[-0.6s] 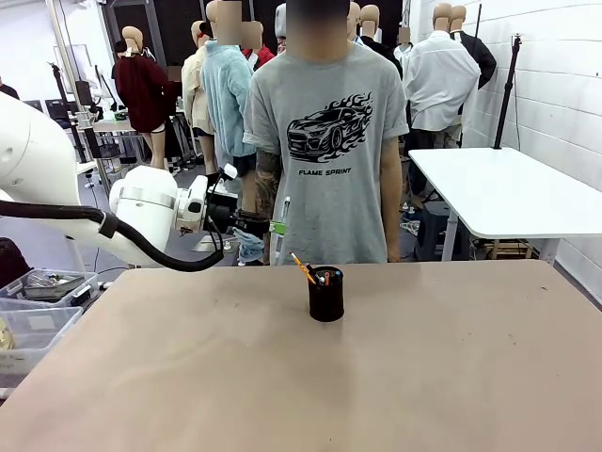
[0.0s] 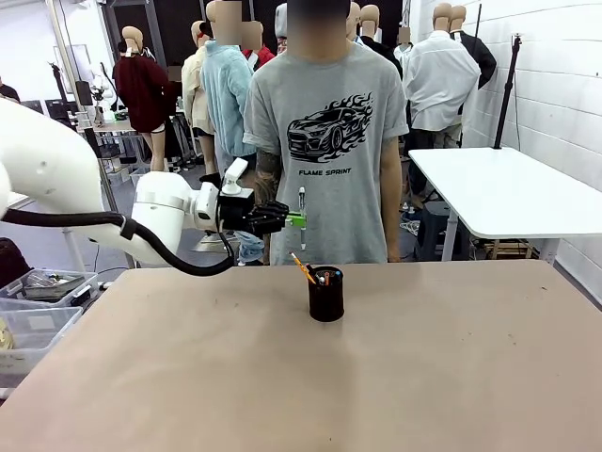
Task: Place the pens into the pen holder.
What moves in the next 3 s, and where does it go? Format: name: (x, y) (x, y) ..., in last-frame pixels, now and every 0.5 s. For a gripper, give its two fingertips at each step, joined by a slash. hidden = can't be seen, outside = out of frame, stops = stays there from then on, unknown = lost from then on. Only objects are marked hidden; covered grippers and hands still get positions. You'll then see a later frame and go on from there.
grey and white pen: (303, 218) (314, 234) (325, 249) (326, 253) (326, 279) (325, 285) (325, 285)
robot's left gripper: (305, 223)/(306, 221) (320, 239)/(322, 237) (327, 253)/(329, 250) (327, 254)/(330, 252) (322, 256)/(331, 247) (294, 221)/(300, 214) (196, 214)/(194, 211)

